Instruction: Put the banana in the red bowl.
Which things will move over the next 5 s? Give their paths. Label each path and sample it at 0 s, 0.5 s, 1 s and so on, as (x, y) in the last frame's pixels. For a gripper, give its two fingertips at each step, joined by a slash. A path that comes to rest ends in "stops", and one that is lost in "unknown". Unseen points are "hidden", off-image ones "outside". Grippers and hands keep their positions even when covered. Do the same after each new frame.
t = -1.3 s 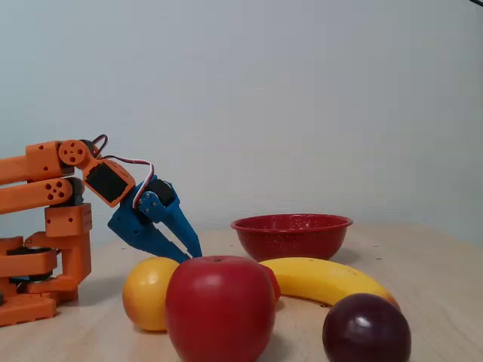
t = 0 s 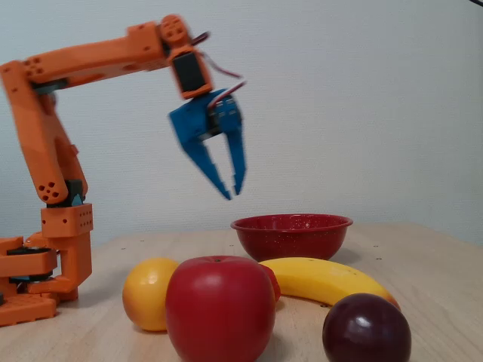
yellow banana: (326, 281) (326, 281) (326, 281) (324, 282) (322, 283) (308, 268) (299, 219) (288, 148) (254, 155) (272, 206) (298, 216)
blue gripper: (229, 199)/(238, 194) (255, 241)/(287, 227) (280, 282)/(337, 260) (297, 299)/(347, 271) (312, 310)/(347, 278) (305, 293)/(347, 265) (299, 238)/(339, 213) (294, 166)/(326, 136) (263, 169)/(281, 145) (278, 221)/(304, 200) (267, 250)/(306, 232)

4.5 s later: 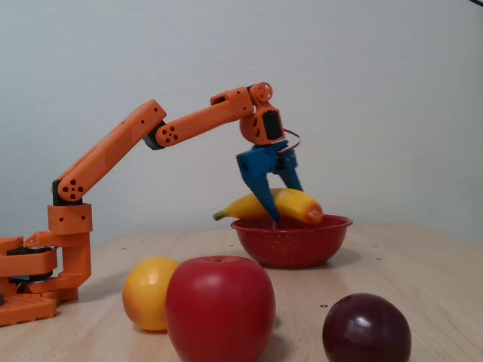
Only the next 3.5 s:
yellow banana: (272, 206) (298, 216) (293, 213) stops
blue gripper: (278, 221)/(304, 200) (267, 250)/(306, 232) (276, 183)/(325, 155) (241, 111)/(246, 105) (177, 139)/(182, 131) (172, 189)/(174, 182) (199, 259)/(206, 255) (196, 263)/(202, 258)

